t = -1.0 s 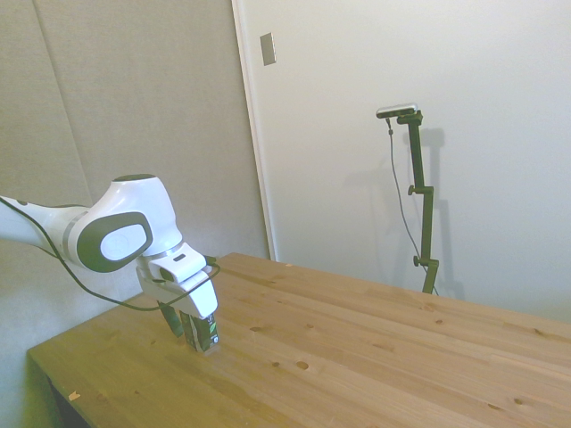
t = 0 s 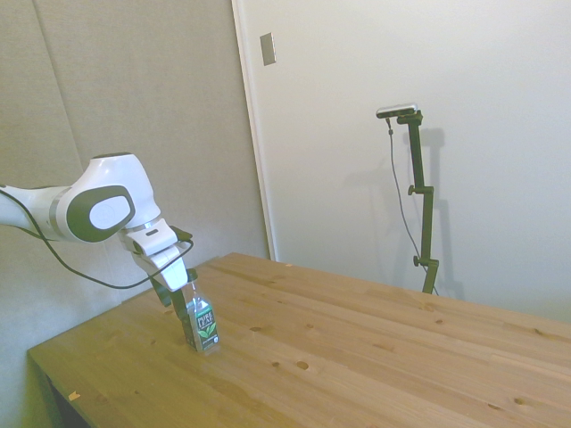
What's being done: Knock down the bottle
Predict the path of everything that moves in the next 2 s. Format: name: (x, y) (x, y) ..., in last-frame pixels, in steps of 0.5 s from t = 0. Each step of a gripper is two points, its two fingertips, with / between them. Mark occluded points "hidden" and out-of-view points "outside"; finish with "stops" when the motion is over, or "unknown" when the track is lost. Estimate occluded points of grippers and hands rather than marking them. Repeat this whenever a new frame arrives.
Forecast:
clear Pure Leaf tea bottle: (197, 316) (197, 316) (197, 316) (205, 309) (237, 312)
gripper: (184, 316)/(168, 303) (171, 302)/(163, 295) (170, 296)/(167, 293) (198, 282)/(198, 282) (225, 274)/(225, 274)

